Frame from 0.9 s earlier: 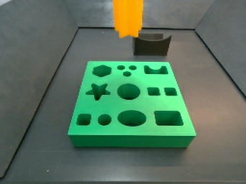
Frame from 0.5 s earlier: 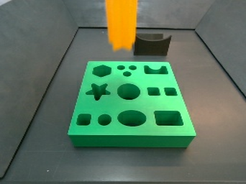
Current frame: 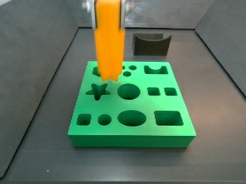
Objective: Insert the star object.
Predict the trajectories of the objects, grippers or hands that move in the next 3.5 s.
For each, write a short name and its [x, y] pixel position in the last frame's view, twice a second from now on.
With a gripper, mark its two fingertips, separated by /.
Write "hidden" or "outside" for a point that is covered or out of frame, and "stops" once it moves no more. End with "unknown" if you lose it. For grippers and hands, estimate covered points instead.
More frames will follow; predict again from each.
orange star peg: [110, 41] [103, 50] [97, 57] [94, 60] [93, 61] [94, 67] [94, 72] [94, 76]
green shape-sorting board: [131, 101] [131, 101] [131, 101] [131, 101] [130, 101] [129, 103] [127, 105] [126, 106]
robot gripper: [95, 28]/[122, 29] [87, 39]/[114, 40] [79, 48]/[106, 50] [76, 49]/[102, 54] [75, 49]/[98, 57] [77, 56]/[97, 65] [79, 63]/[97, 73] [80, 67]/[96, 77]

